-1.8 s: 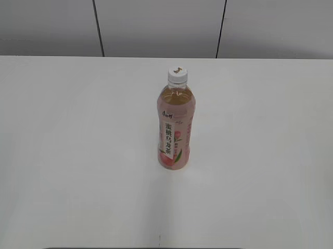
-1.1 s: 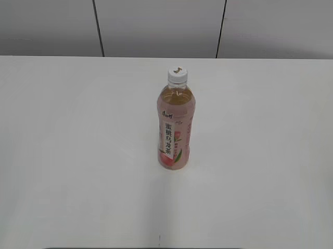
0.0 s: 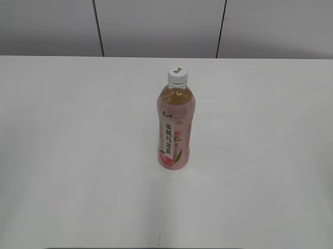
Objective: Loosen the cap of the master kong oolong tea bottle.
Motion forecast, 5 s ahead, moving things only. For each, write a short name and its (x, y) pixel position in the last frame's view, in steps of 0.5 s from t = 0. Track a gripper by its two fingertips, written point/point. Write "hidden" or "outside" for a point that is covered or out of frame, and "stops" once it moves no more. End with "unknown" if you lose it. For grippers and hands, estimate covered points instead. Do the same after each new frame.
robot's left gripper: outside outside outside/(9, 121) outside/(9, 121) outside/(3, 120) outside/(3, 120) outside outside outside (4, 66)/(22, 68) (71, 93)/(84, 102)

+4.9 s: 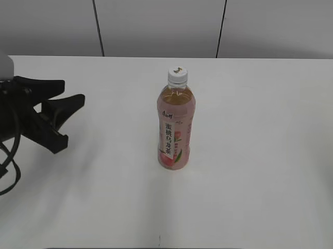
white bottle cap: (177, 74) (177, 74) (177, 74) (177, 74) (177, 74) (178, 74) (180, 74) (181, 73) (183, 73) (187, 76) (191, 78)
robot's left gripper: (63, 88)/(77, 96) (96, 109)/(109, 122) (115, 142)/(126, 154) (123, 144)/(133, 155) (135, 144)/(147, 157) (146, 120)/(161, 137) (167, 124)/(183, 142) (174, 112)/(190, 128) (179, 104)/(196, 120) (187, 110)/(197, 122) (188, 112)/(198, 126)
robot's right gripper: outside outside outside outside outside outside outside outside outside outside (331, 18)/outside

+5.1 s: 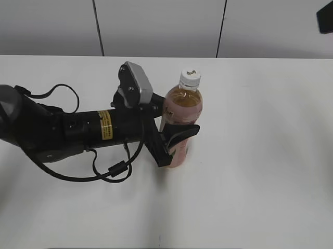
pink oolong tea bottle: (180, 122) (178, 120) (165, 113) (161, 112) (161, 112) (162, 111) (162, 111) (162, 111) (162, 111) (161, 110) (160, 108)
white bottle cap: (190, 77) (191, 76) (187, 71) (185, 70) (185, 70) (185, 69) (185, 69) (185, 69) (185, 69) (182, 68) (181, 67)
robot's left gripper: (187, 111)/(197, 125) (184, 109)/(194, 124) (172, 103)/(182, 117) (170, 102)/(180, 117) stops
robot's right gripper: (317, 20)/(329, 28) (219, 50)/(239, 52) (190, 37)/(210, 40) (172, 48)/(197, 61) (172, 61)/(196, 73) (172, 68)/(195, 80) (171, 65)/(192, 76) (175, 67)/(191, 74) (176, 71)/(189, 70) (183, 76)/(179, 63) (185, 72)/(170, 63)

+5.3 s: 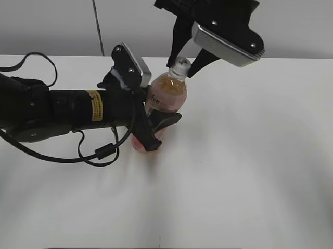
pink oolong tea bottle: (160, 107) (162, 107) (159, 110) (159, 110) (161, 109) (162, 108) (162, 108) (162, 108) (159, 107) (159, 104) (162, 98)
white bottle cap: (182, 66) (183, 65) (181, 69) (181, 69) (182, 68) (183, 67) (183, 67) (183, 67) (179, 61) (179, 56) (182, 41)
robot's left gripper: (168, 100)/(179, 114) (170, 98)/(180, 112) (168, 101)/(178, 116) (167, 101)/(178, 116) (169, 100)/(179, 114) (169, 99)/(180, 114) (169, 99)/(180, 114) (169, 99)/(180, 114) (167, 97)/(178, 111) (167, 96)/(178, 110) (169, 92)/(181, 106)
robot's right gripper: (186, 70)/(170, 62) (188, 68)/(170, 58) (187, 61)/(163, 30) (186, 33)/(216, 30) (166, 46)/(200, 62) (165, 59)/(192, 73) (175, 63)/(191, 70) (176, 67)/(187, 63) (182, 66)/(176, 53) (185, 64)/(171, 53) (183, 46)/(170, 32)

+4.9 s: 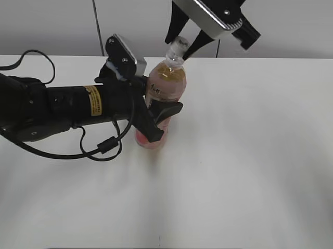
pink oolong tea bottle: (161, 99) (163, 94) (165, 101) (166, 108) stops
white bottle cap: (179, 46) (191, 29) (211, 74) (231, 119) (235, 139) (236, 143) stops
robot's left gripper: (169, 91)/(180, 104) (167, 82)/(180, 93) (169, 97)/(182, 105) (170, 99)/(183, 108) (170, 99)/(185, 110) (163, 108)/(180, 123) (109, 111)/(128, 121) (46, 75)/(71, 77) outside/(24, 100) outside (3, 117)/(31, 108)
robot's right gripper: (184, 53)/(171, 40) (197, 35)/(188, 20) (222, 60)/(219, 48) (232, 116)/(236, 108) (230, 148)/(239, 140) (228, 143)/(243, 132) (239, 124)/(258, 118) (241, 123)/(260, 119) (240, 124)/(258, 120) (237, 114)/(257, 112) (271, 125)/(292, 122)

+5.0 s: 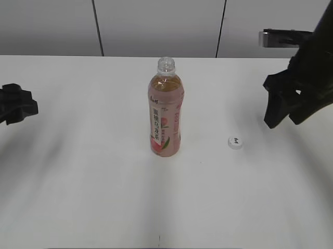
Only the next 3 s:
robot's left gripper: (3, 117)/(31, 108) outside outside outside stops
robot's right gripper: (271, 125)/(292, 122) (328, 148)/outside outside outside stops

